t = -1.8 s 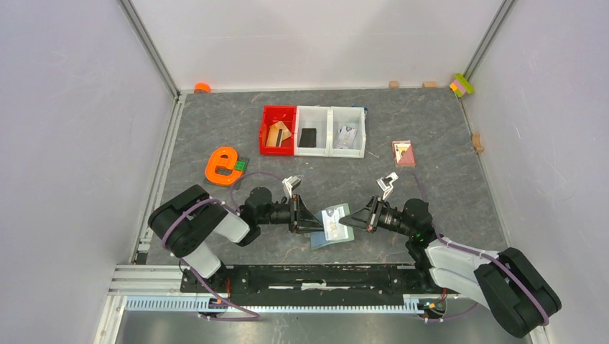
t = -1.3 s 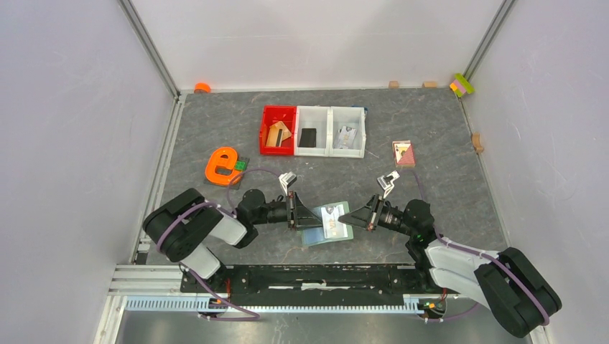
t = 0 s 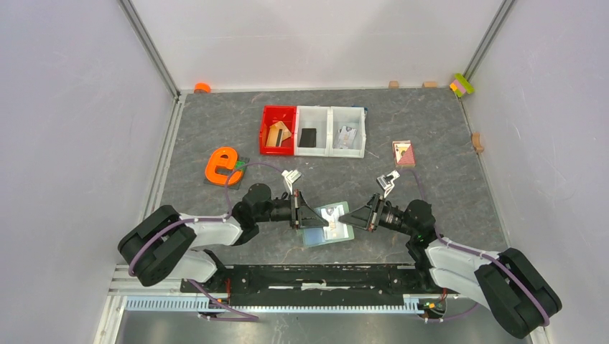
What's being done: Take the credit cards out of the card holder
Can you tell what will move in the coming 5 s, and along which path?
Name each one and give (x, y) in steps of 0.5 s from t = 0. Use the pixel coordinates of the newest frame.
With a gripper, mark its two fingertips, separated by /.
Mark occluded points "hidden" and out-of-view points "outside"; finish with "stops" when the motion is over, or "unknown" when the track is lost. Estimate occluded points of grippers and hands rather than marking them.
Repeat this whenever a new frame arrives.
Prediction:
white credit card: (334, 222) (333, 226) (328, 229) (320, 227) (320, 221) (322, 216) (326, 216) (337, 180) (343, 150) (343, 139) (345, 137)
robot's left gripper: (328, 223)/(328, 223) (327, 226)/(327, 226) (324, 229)/(324, 229) (312, 228)/(312, 228) (315, 221)/(315, 221) (318, 216)/(318, 216) (322, 217)/(322, 217) (311, 216)/(319, 215) (284, 222)/(297, 222) (279, 222)/(293, 222) (278, 227)/(292, 227)
robot's right gripper: (339, 218)/(339, 219) (340, 222)/(340, 222) (343, 225)/(343, 225) (346, 228)/(354, 227) (344, 227)/(354, 223) (336, 227)/(338, 223) (331, 220)/(331, 220) (339, 185)/(339, 185) (346, 144)/(346, 144) (343, 133)/(343, 133) (343, 133)/(351, 132)

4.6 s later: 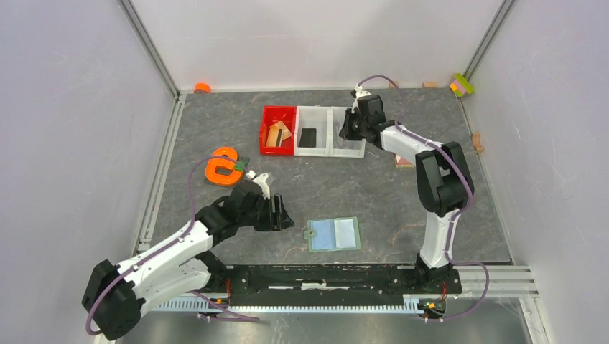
green card holder: (334, 234) (334, 234) (334, 234) (334, 233) (333, 231) (331, 228) (332, 226) (332, 226) (331, 226) (327, 227) (321, 230)
robot's left gripper: (279, 224)/(293, 223) (281, 228)/(296, 230) (294, 239)/(307, 242) (308, 244)/(313, 245) (315, 245)/(316, 245) (317, 245)/(318, 246) (317, 245)/(318, 245) (301, 240)/(307, 241) (299, 228)/(316, 231) (306, 223)/(312, 224) (311, 222)/(315, 222)
robot's right gripper: (343, 133)/(344, 133) (347, 144)/(355, 143) (361, 218)/(374, 214) (354, 231)/(366, 228) (344, 231)/(352, 230) (336, 220)/(347, 217) (338, 229)/(348, 226) (354, 216)/(371, 211) (349, 226)/(361, 222) (344, 233)/(350, 232) (326, 238)/(331, 234)

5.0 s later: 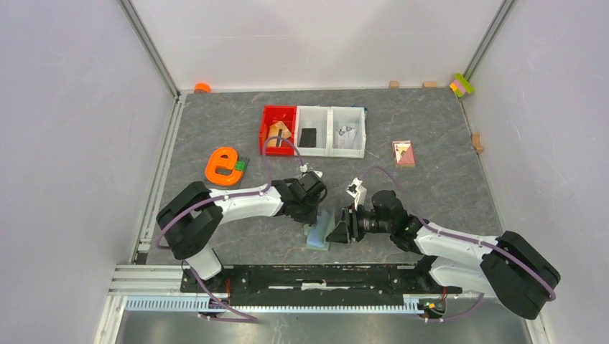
robot's left gripper: (310, 222)/(315, 222) (314, 223)/(318, 223) (309, 230)/(314, 231) (305, 225)/(310, 226) (321, 213)/(324, 214) (323, 219)/(326, 219) (293, 186)/(304, 186) (246, 168)/(273, 165) (217, 172)/(243, 166) (204, 176)/(229, 170) (216, 166)/(240, 164)
robot's right gripper: (326, 238)/(332, 234) (322, 238)/(327, 232) (326, 239)/(329, 237) (327, 238)/(331, 236) (333, 223)/(333, 223) (339, 224)/(339, 224) (366, 187)/(371, 185) (383, 173)/(411, 168) (409, 177)/(438, 178) (413, 166)/(441, 168) (416, 165)/(444, 168)

